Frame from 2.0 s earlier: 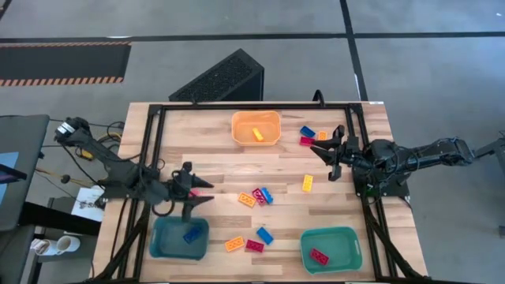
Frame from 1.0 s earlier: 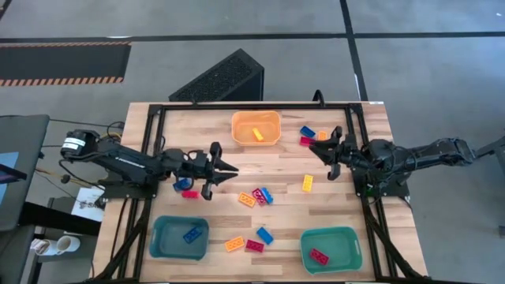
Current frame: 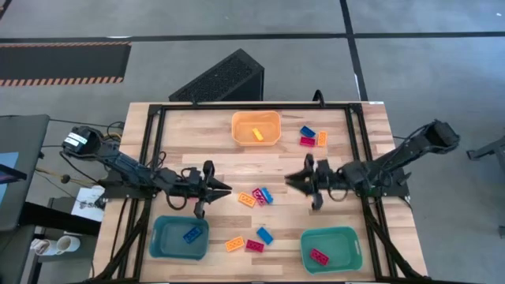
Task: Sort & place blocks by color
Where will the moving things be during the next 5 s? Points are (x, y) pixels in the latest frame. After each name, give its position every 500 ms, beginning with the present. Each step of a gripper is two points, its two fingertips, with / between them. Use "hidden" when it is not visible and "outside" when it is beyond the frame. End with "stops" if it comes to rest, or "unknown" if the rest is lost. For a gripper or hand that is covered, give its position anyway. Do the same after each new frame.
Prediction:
orange block: (247, 200) (247, 200) (247, 200) (247, 200) (247, 200) (247, 200) (247, 200) (243, 196) (238, 193) (246, 175) (261, 134)
robot's left gripper: (231, 189)/(231, 192) (227, 197)/(226, 200) (223, 199)/(223, 202) (215, 192)/(215, 194) stops
robot's right gripper: (285, 184)/(284, 178) (274, 211)/(274, 204) (254, 202)/(256, 188) (243, 206)/(246, 190) (240, 200)/(244, 186) (240, 199)/(244, 185) (241, 202)/(245, 189) (243, 203)/(247, 191) (234, 203)/(235, 196) (243, 176)/(244, 170) (258, 133)/(261, 129)

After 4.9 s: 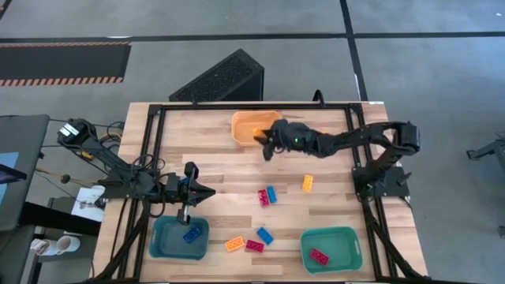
orange block: (260, 134) (264, 132) (244, 135) stops
robot's left gripper: (216, 192)/(216, 193) (216, 189)/(216, 190) (216, 190)/(216, 190) (216, 190)/(216, 190) (216, 189)/(216, 190) (218, 187)/(218, 188) (218, 187)/(218, 188) (220, 187)/(220, 188) (206, 171)/(209, 178) (177, 171)/(181, 178) (174, 178)/(178, 186)
robot's right gripper: (254, 137)/(258, 132) (259, 130)/(265, 125) (257, 149)/(261, 139) (270, 197)/(271, 182) (275, 223)/(272, 206) (273, 218)/(272, 201) (289, 200)/(288, 186) (291, 202)/(290, 186) stops

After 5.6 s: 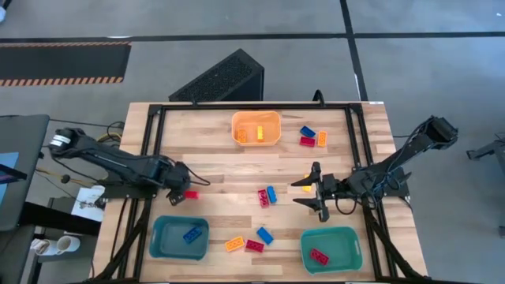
blue block: hidden hidden hidden hidden (197, 213) (188, 237) stops
robot's left gripper: (174, 178)/(179, 191) (174, 181)/(178, 193) (179, 180)/(181, 185) (185, 179)/(187, 184) (191, 219)/(190, 225) (180, 234)/(181, 250) (197, 205)/(199, 220) (226, 198)/(225, 208) (227, 179)/(227, 183) (227, 165)/(227, 170) (227, 165)/(228, 170)
robot's right gripper: (293, 200)/(291, 185) (293, 200)/(291, 185) (293, 200)/(291, 185) (293, 200)/(291, 185) (293, 200)/(291, 184) (295, 199)/(292, 184) (293, 197)/(291, 182) (293, 197)/(291, 182) (288, 189)/(289, 175) (283, 166)/(287, 155) (286, 166)/(292, 157)

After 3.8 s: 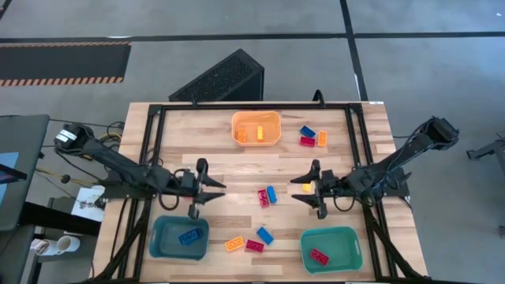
red block: (307, 141) (307, 141) (307, 141) (307, 141) (307, 141) (307, 141) (307, 141) hidden (305, 146) (301, 156) (301, 160)
robot's left gripper: (226, 187)/(225, 193) (227, 167)/(227, 172) (227, 165)/(228, 169) (227, 172)/(226, 176) stops
robot's right gripper: (291, 195)/(290, 181) (285, 172)/(288, 160) (283, 166)/(288, 155) (287, 173)/(292, 165) (297, 176)/(306, 171) (300, 156)/(309, 149) (304, 140)/(314, 134) (301, 142)/(308, 137) (296, 152)/(302, 148) (292, 163)/(295, 156) (295, 164)/(299, 154)

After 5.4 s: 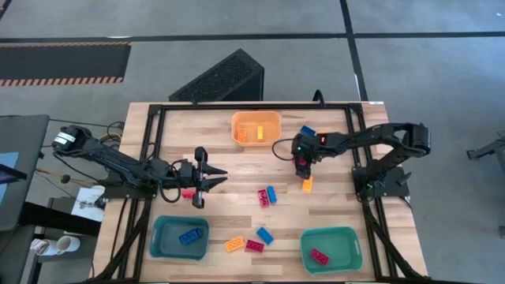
red block: (301, 161) (299, 175) (297, 189) (323, 236) (324, 241) stops
robot's left gripper: (228, 173)/(228, 178) (228, 173)/(228, 177) (228, 173)/(228, 177) (228, 173)/(228, 177) (228, 173)/(228, 177) (228, 173)/(228, 177) (228, 173)/(228, 177) (228, 173)/(228, 177) (229, 169)/(230, 173) (231, 163)/(232, 166) (230, 163)/(231, 166)
robot's right gripper: (297, 168)/(303, 154) (300, 171)/(303, 163) (302, 197)/(302, 192) (328, 244)/(328, 235) (319, 239)/(321, 224) (287, 208)/(289, 191) (282, 202)/(284, 185) (278, 205)/(280, 189) (273, 195)/(273, 180) (269, 184)/(268, 170) (265, 191)/(262, 177)

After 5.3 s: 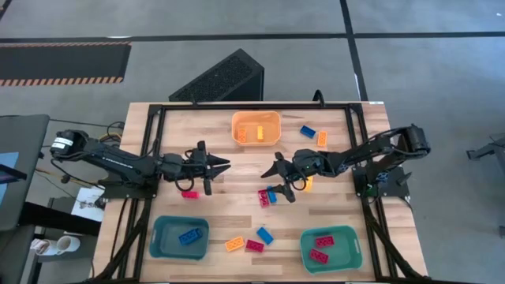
robot's left gripper: (230, 162)/(231, 165) (236, 167)/(237, 170) (239, 169)/(240, 172) (239, 169)/(240, 172) (239, 169)/(240, 172) (239, 168)/(240, 172) (239, 167)/(240, 174) (240, 175)/(241, 182) (231, 174)/(233, 181) (246, 189)/(246, 197) (266, 213)/(265, 222)
robot's right gripper: (263, 191)/(261, 177) (264, 192)/(261, 178) (264, 196)/(261, 182) (262, 194)/(260, 180) (262, 194)/(260, 180) (262, 194)/(260, 180) (262, 194)/(260, 180) (272, 195)/(267, 181) (285, 197)/(278, 181) (294, 201)/(287, 184) (299, 208)/(291, 190)

